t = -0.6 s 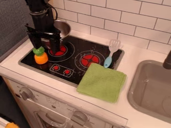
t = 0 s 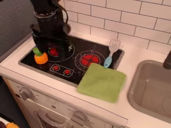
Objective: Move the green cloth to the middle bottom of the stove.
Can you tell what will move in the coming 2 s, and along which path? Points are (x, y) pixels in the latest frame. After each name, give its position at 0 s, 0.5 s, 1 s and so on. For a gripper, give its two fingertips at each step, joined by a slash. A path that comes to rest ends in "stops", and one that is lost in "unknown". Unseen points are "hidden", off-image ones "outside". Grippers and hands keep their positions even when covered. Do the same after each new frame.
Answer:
green cloth: (102, 83) (102, 83) (102, 83) (94, 77) (87, 72)
black robot gripper: (42, 52)/(62, 60) (63, 68)/(81, 78) (88, 79)/(106, 91) (82, 74)/(98, 85) (77, 69)/(91, 79)

